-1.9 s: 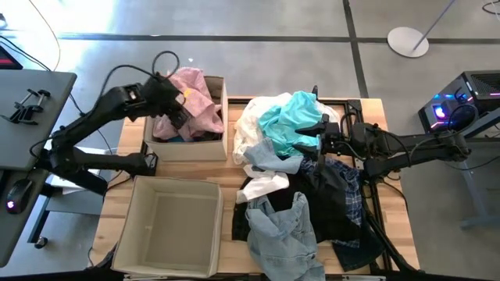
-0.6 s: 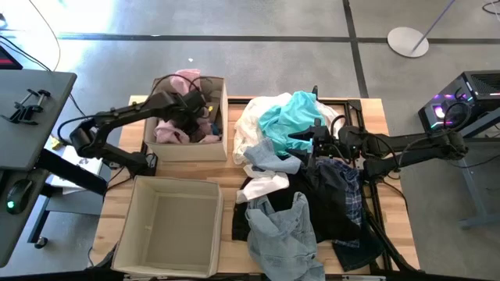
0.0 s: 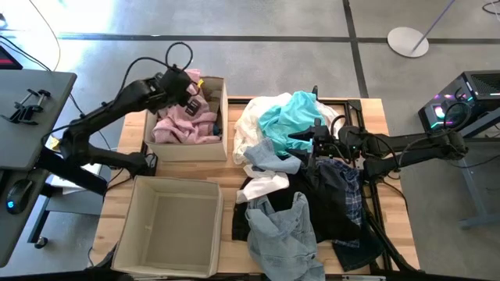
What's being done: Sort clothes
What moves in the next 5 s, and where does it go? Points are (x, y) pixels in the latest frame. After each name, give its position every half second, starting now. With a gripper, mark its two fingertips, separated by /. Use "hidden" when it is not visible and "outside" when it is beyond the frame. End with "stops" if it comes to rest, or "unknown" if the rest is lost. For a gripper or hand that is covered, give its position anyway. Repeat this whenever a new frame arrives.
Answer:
robot's left gripper: (184, 91)/(187, 93) (196, 112)/(198, 114) (188, 86)/(191, 88) (197, 108)/(199, 110) (188, 86)/(191, 89) (182, 118)/(187, 126) (171, 130)/(174, 137) (188, 112)/(188, 112) (205, 110)/(205, 110) (198, 121)/(202, 127) (199, 107)/(207, 116)
robot's right gripper: (285, 149)/(288, 137) (285, 149)/(288, 137) (285, 149)/(288, 137) (285, 149)/(288, 137) (285, 149)/(288, 137) (285, 150)/(288, 138) (284, 150)/(287, 138) (280, 153)/(283, 141) (280, 153)/(283, 141) (280, 151)/(283, 139) (284, 134)/(292, 125)

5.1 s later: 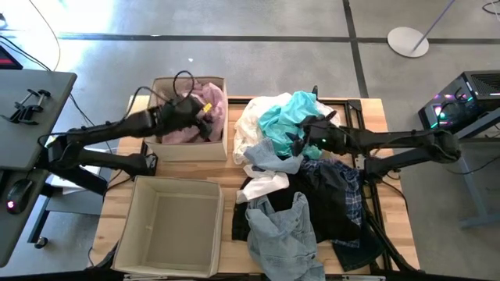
turquoise shorts: (291, 123) (291, 123) (290, 125) (287, 125) (287, 125) (288, 125) (284, 125) (273, 130) (270, 134) (274, 138) (275, 140)
cream white garment: (275, 125) (275, 125) (274, 125) (273, 125) (273, 125) (273, 125) (270, 125) (265, 125) stops
robot's left gripper: (205, 106)/(214, 115) (220, 112)/(227, 121) (223, 122)/(229, 132) (232, 133)/(235, 145) (237, 133)/(241, 145) (238, 131)/(242, 142) (239, 132)/(242, 144) (238, 126)/(242, 139) (258, 124)/(263, 142) (285, 130)/(288, 148) (287, 149)/(287, 150)
robot's right gripper: (287, 132)/(295, 125) (299, 127)/(308, 125) (280, 130)/(280, 130) (277, 115)/(277, 115) (289, 104)/(291, 103) (284, 131)/(293, 125) (275, 130)/(276, 129) (273, 129)/(273, 128) (268, 141)/(268, 141) (267, 146)/(267, 145) (266, 147)/(266, 144)

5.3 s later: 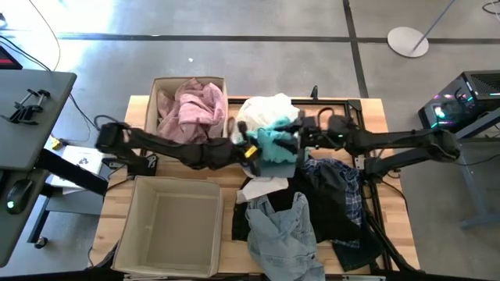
turquoise shorts: (272, 140) (237, 124) (159, 87) (185, 97) (189, 109) (191, 116) stops
robot's left gripper: (273, 141)/(273, 141) (209, 95)/(209, 95) (123, 44)/(123, 44) (172, 52)/(172, 52) (202, 97)/(203, 99) (190, 72)/(198, 81) (201, 93)/(205, 99) (196, 112)/(198, 117) (187, 113)/(190, 118) (199, 132)/(199, 134) (196, 133)/(196, 133)
robot's right gripper: (273, 139)/(274, 130) (287, 131)/(291, 121) (288, 129)/(293, 120) (288, 131)/(293, 121) (288, 132)/(293, 123) (288, 133)/(293, 124) (283, 136)/(287, 127) (281, 138)/(286, 129) (280, 142)/(284, 132) stops

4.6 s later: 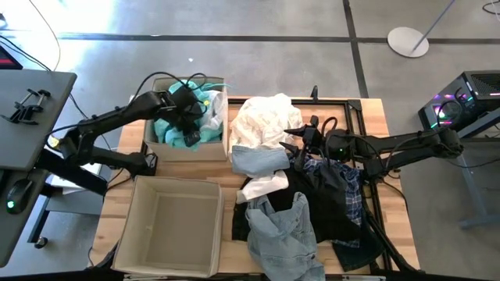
robot's left gripper: (197, 130)/(197, 131) (195, 131)/(195, 132) (183, 109)/(186, 114) (179, 101)/(184, 105) (195, 92)/(200, 96) (192, 107)/(196, 110) (194, 97)/(197, 102) (203, 111)/(206, 117) (207, 115)/(210, 121) stops
robot's right gripper: (280, 142)/(284, 132) (280, 143)/(284, 133) (280, 144)/(284, 134) (280, 144)/(284, 133) (280, 143)/(283, 133) (280, 144)/(283, 134) (273, 158)/(274, 147) (265, 171)/(267, 164) (267, 161)/(268, 152) (264, 113)/(270, 107) (267, 123)/(275, 115)

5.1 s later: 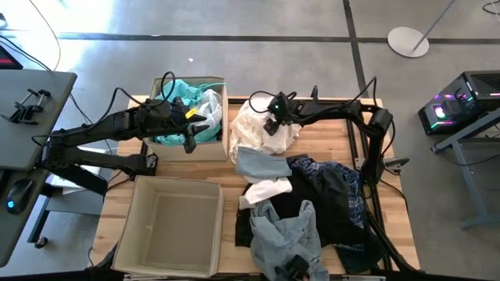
cream white garment: (264, 127) (266, 129) (268, 131) (270, 133) (259, 154) (261, 156) (250, 145) (200, 84) (189, 81) (193, 100) (194, 107)
robot's left gripper: (207, 119)/(209, 125) (206, 116)/(208, 122) (213, 106)/(216, 113) (235, 117)/(236, 129) (252, 118)/(253, 138) (266, 141)/(262, 152) (251, 133)/(251, 134) (174, 26)/(175, 26) (185, 51)/(186, 51) (178, 112)/(179, 113) (175, 113)/(181, 119)
robot's right gripper: (268, 123)/(276, 115) (271, 119)/(271, 118) (265, 88)/(265, 88) (276, 99)/(276, 99) (246, 128)/(246, 127) (245, 130)/(243, 126) (279, 99)/(283, 86) (292, 117)/(297, 106) (297, 121)/(302, 110) (297, 121)/(302, 110) (296, 125)/(300, 114)

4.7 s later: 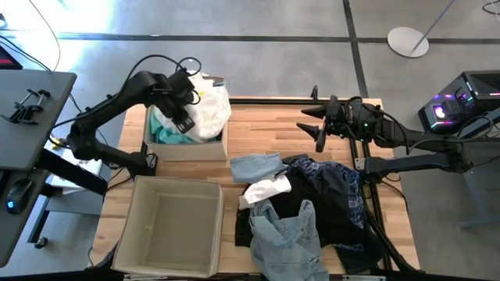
robot's left gripper: (181, 117)/(183, 119) (170, 101)/(177, 108) (186, 102)/(192, 107) (183, 115)/(187, 119) (184, 88)/(189, 92) (188, 117)/(193, 122) (187, 99)/(191, 104) (186, 95)/(191, 99) (195, 98)/(199, 103) (204, 102)/(207, 109) (231, 134)/(231, 142)
robot's right gripper: (297, 124)/(301, 112) (296, 125)/(300, 114) (296, 127)/(300, 115) (291, 129)/(294, 118) (290, 129)/(294, 117) (291, 130)/(294, 119) (291, 130)/(294, 119) (289, 136)/(292, 124) (287, 138)/(289, 127) (283, 182)/(280, 169) (271, 192)/(269, 187)

